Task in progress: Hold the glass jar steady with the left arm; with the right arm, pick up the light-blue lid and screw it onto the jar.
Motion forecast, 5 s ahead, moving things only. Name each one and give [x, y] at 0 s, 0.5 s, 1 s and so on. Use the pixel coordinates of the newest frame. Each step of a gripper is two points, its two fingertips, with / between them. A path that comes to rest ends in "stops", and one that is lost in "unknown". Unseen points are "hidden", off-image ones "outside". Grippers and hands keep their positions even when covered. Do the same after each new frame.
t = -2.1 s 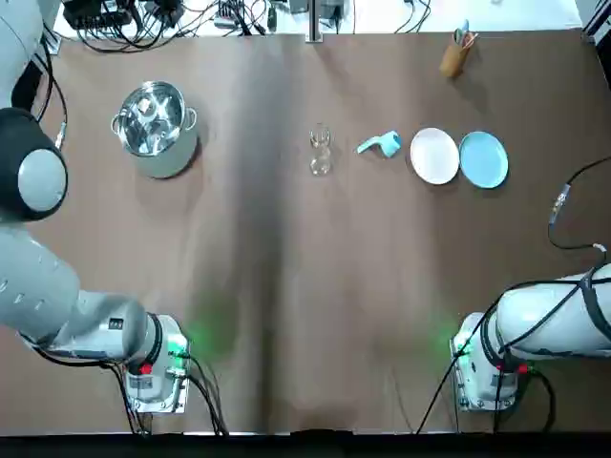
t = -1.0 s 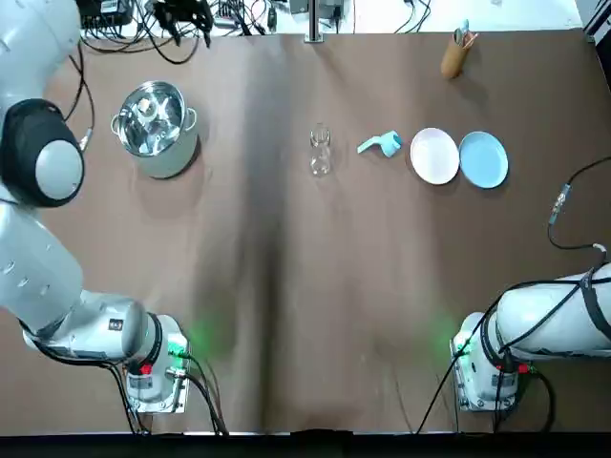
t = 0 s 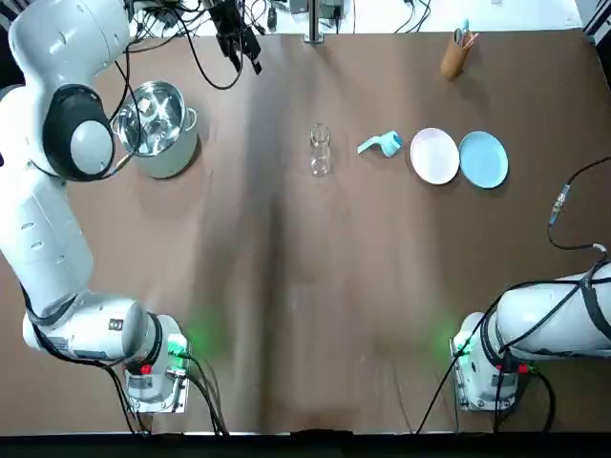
left gripper: [239, 71]/[259, 73] [258, 72]/[268, 68] [273, 74]/[278, 64] [281, 78]/[290, 62] [289, 86]/[298, 67] [295, 99]/[304, 76] [299, 112]/[307, 85] [302, 120]/[308, 91] [303, 125]/[309, 97] [305, 137]/[311, 111] [307, 142]/[313, 115]

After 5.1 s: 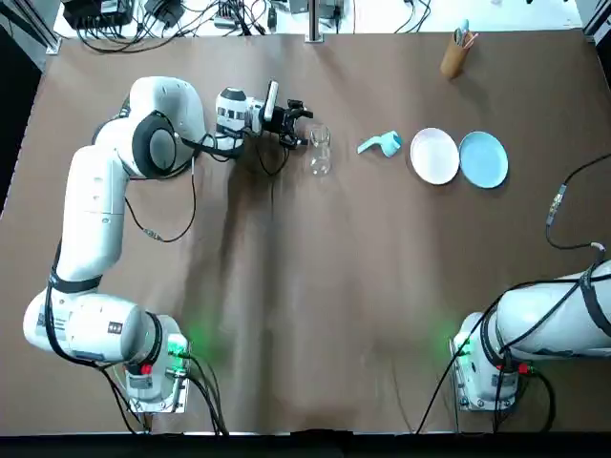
left gripper: [307, 143]/[313, 115] [308, 148]/[314, 119] [312, 157]/[318, 127] [318, 166]/[325, 134] [322, 173]/[329, 140] [326, 179]/[334, 144] [331, 182]/[339, 148] stops
right gripper: outside [497, 28]/[527, 33] [465, 51]/[490, 61] [439, 69]/[461, 83] [425, 76]/[446, 96] [413, 82]/[431, 108] [405, 89]/[416, 119] [403, 113]/[414, 143] [399, 120]/[408, 147] [393, 122]/[401, 149] [389, 126]/[397, 151]

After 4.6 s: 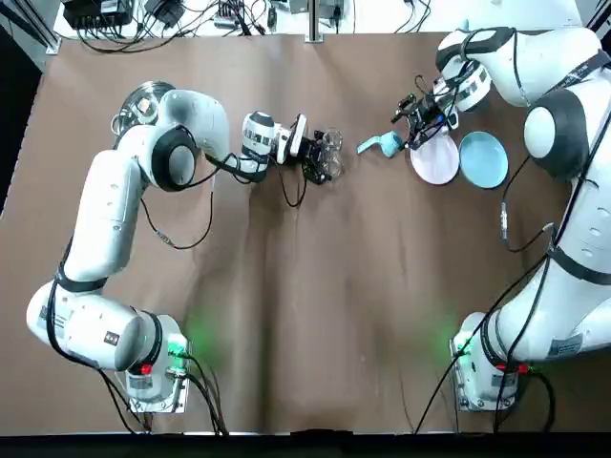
light-blue lid with strap: [384, 144] [384, 144] [384, 144] [385, 135] [393, 101] [391, 83] [371, 97] [351, 110] [337, 118] [331, 118] [330, 126]
right gripper: [391, 122]/[400, 150] [388, 127]/[396, 151] [386, 132]/[392, 152] [387, 123]/[394, 143] [394, 88]/[404, 108] [390, 69]/[404, 87] [367, 84]/[384, 98] [344, 99]/[364, 109] [329, 109]/[350, 116] [322, 111]/[343, 117] [321, 119]/[342, 125]

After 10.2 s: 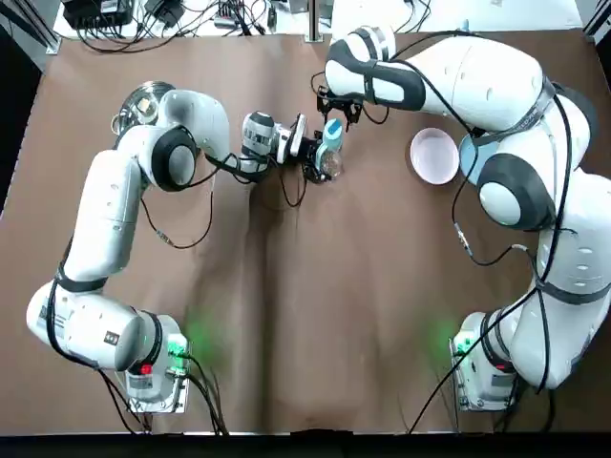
right gripper: [320, 121]/[347, 132] [322, 117]/[348, 129] [323, 114]/[349, 126] [324, 111]/[350, 124] [322, 115]/[350, 125] [320, 119]/[350, 125] [319, 124]/[349, 127] [318, 129]/[348, 129] [318, 133]/[346, 131] stops

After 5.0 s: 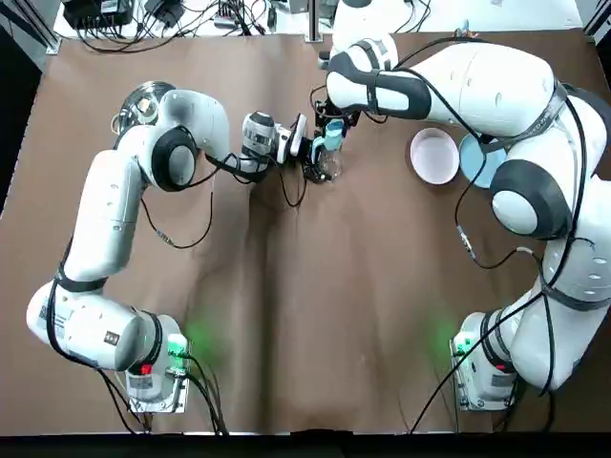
right gripper: [323, 135]/[345, 135] [323, 131]/[344, 138] [324, 127]/[343, 140] [325, 122]/[340, 140] [328, 120]/[338, 140] [330, 116]/[337, 140] [333, 107]/[344, 137] [355, 90]/[369, 118] [377, 74]/[393, 100] [408, 57]/[428, 79] [459, 40]/[485, 54]

